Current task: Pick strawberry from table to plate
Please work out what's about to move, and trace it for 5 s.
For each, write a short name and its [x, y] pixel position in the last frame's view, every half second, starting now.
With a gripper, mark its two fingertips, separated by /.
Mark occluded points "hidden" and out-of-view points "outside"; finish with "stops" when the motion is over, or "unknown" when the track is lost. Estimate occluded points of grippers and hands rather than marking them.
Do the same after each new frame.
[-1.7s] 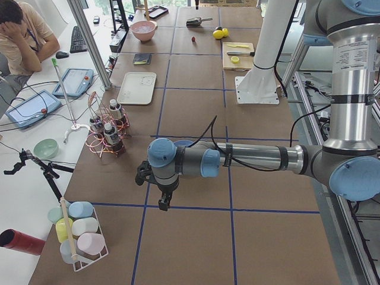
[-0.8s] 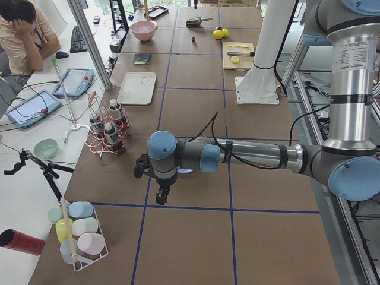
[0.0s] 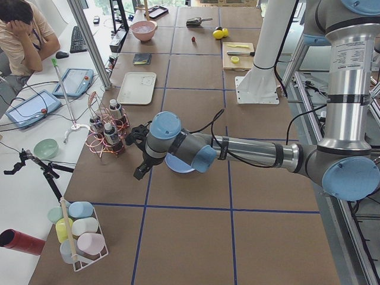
blue plate: [183, 156] [183, 156] [183, 156] [184, 153] [184, 139] [184, 124] [185, 108] [186, 90] [187, 85] [188, 86] [190, 87]
robot's left gripper: [140, 176]/[155, 161] [143, 174]/[157, 159] [161, 182]/[170, 167] [173, 175]/[177, 165] [177, 171]/[178, 167] [178, 149]/[179, 148] [171, 113]/[171, 113] [177, 95]/[177, 94] [184, 96]/[184, 96] [185, 98]/[186, 97] [178, 97]/[182, 87]

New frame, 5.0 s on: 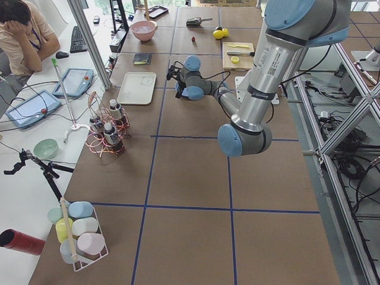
red strawberry: [194, 39] [194, 39] [194, 39] [194, 39] [194, 39] [194, 39] [194, 39] [194, 39] [193, 40] [188, 43] [187, 66]
robot's left gripper: [177, 97]/[181, 87] [147, 112]/[157, 101] [126, 177]/[140, 161] [148, 208]/[159, 187] [148, 207]/[159, 186] [148, 205]/[159, 185] [147, 203]/[159, 182] stops
robot's right gripper: [186, 6]/[184, 1] [184, 11]/[181, 7] [184, 15]/[181, 11] [191, 23]/[188, 19] [194, 34]/[191, 28] [190, 41]/[188, 35] [191, 41]/[189, 36] [192, 41]/[190, 38] [192, 41]/[190, 39] [186, 45]/[185, 44] [183, 66]/[183, 64]

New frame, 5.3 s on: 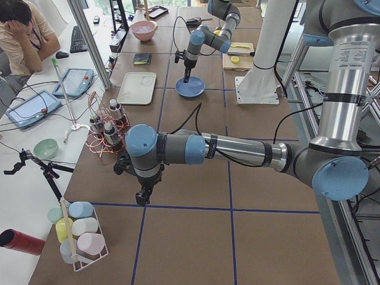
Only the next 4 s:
robot's left gripper: [147, 202]/[158, 181] [147, 202]/[159, 182] [148, 201]/[159, 180] [148, 200]/[159, 179] [153, 206]/[163, 185] [158, 208]/[167, 186] [162, 211]/[171, 190] stops
robot's right gripper: [184, 82]/[184, 79] [185, 90]/[185, 88] [184, 88]/[185, 82] [177, 68]/[177, 60] [167, 34]/[165, 27] [178, 12]/[177, 6] [189, 9]/[188, 3] stops

